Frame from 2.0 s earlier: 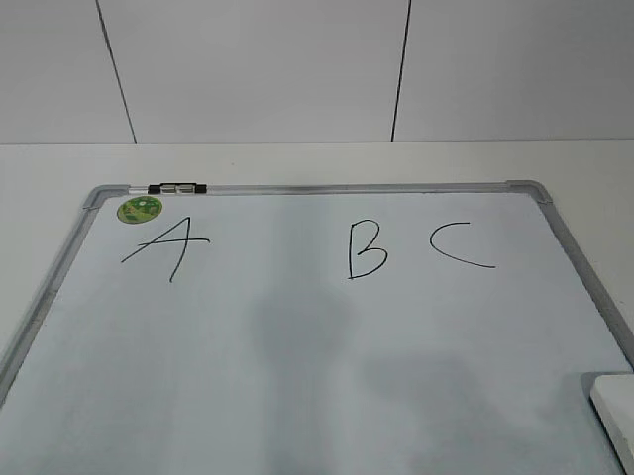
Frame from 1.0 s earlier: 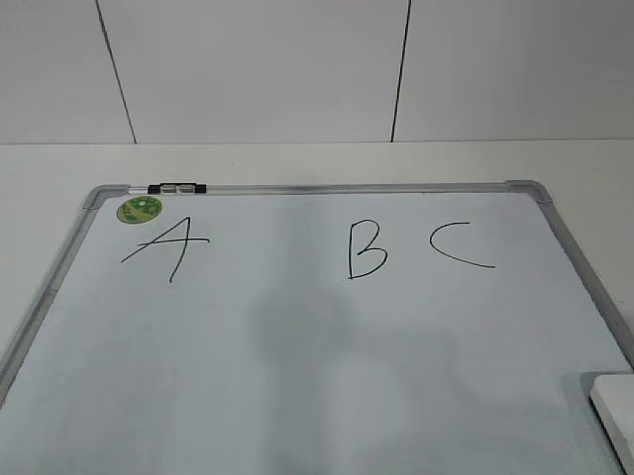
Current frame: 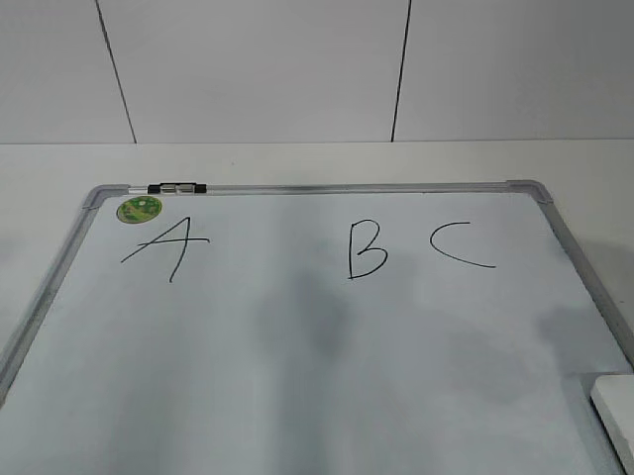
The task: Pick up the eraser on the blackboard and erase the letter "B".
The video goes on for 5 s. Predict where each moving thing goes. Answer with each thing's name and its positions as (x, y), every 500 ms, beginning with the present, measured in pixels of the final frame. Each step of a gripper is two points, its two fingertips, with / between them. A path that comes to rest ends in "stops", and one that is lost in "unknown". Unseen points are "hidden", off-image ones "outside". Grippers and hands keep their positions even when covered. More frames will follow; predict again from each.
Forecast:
robot's left gripper: outside outside (31, 249)/(55, 251) (63, 278)/(85, 280) (70, 287)/(91, 288) (82, 287)/(86, 287) stops
robot's right gripper: outside outside outside outside outside outside outside outside outside outside (631, 446)/outside

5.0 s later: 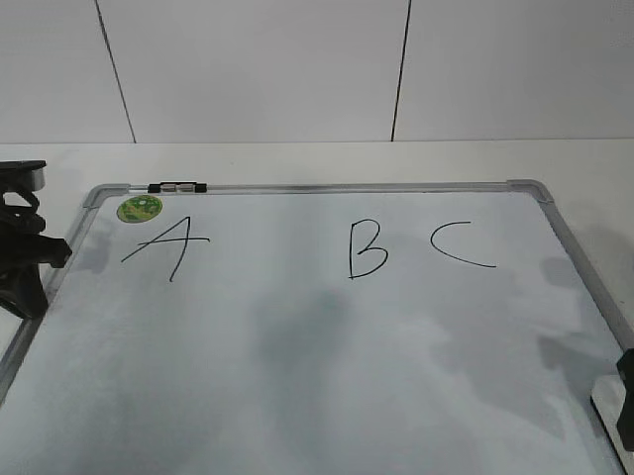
white board eraser: (632, 427) (632, 427) (632, 427) (632, 428) (632, 428) (632, 428) (630, 389) (625, 339) (583, 291) (440, 254) (384, 244)
robot's right gripper: (631, 446)/outside (627, 450)/outside (623, 453)/outside (626, 462)/outside (630, 466)/outside (632, 467)/outside outside outside (555, 283)/(623, 280) (397, 245)/(448, 236) (354, 245)/(397, 236)

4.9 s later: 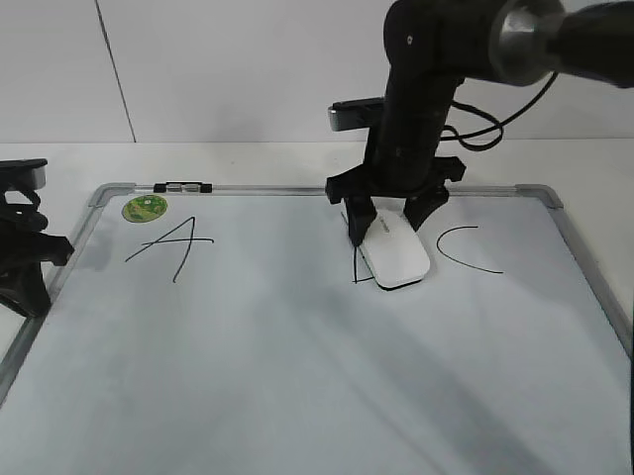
white board eraser: (386, 243) (378, 248) (326, 272) (303, 281) (305, 278) (308, 274) (341, 243) (374, 212) (436, 212) (529, 246) (579, 270)
robot's right gripper: (357, 239)/(401, 230) (347, 250)/(390, 239) (267, 291)/(312, 271) (339, 248)/(382, 240) (356, 242)/(400, 235) (276, 281)/(321, 265) (352, 238)/(395, 236) (353, 226)/(396, 226) (377, 156)/(424, 154) (470, 194)/(526, 190) (569, 289)/(632, 290)

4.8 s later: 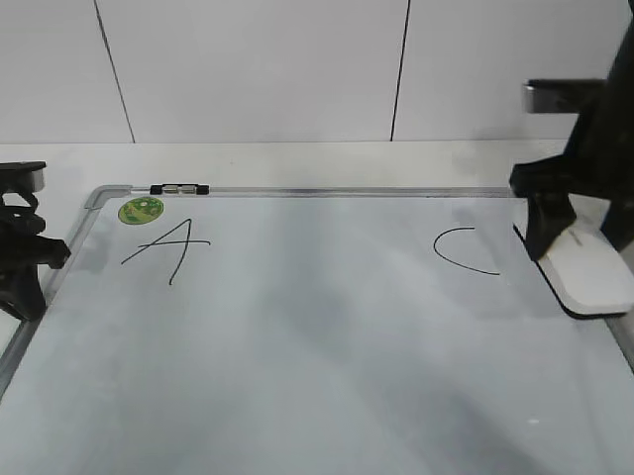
white board eraser: (578, 263) (580, 277) (583, 290) (583, 295) (583, 294) (583, 294) (581, 296) (578, 301) stops
robot's left gripper: (82, 289)/(84, 290) (83, 289)/(84, 289) (83, 289)/(85, 289) (83, 289)/(85, 289) (83, 289)/(85, 289) (83, 289)/(85, 289) (83, 289)/(85, 289) (83, 289)/(85, 289) (83, 289)/(84, 289) (69, 294)/(98, 295) (15, 266)/(50, 268)
robot's right gripper: (531, 249)/(593, 247) (561, 274)/(621, 277) (548, 285)/(605, 286) (548, 291)/(604, 290) (548, 290)/(604, 290) (548, 290)/(603, 289) (547, 290)/(605, 289) (545, 282)/(611, 282) (539, 223)/(601, 226) (544, 199)/(604, 203) (594, 116)/outside

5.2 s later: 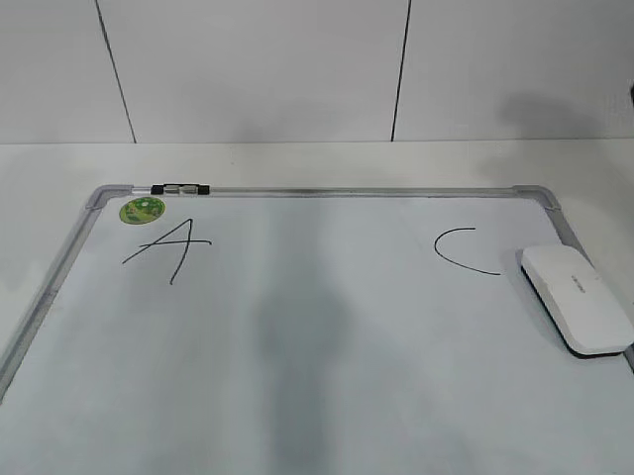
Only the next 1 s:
robot's left gripper: outside/(19, 238) outside outside

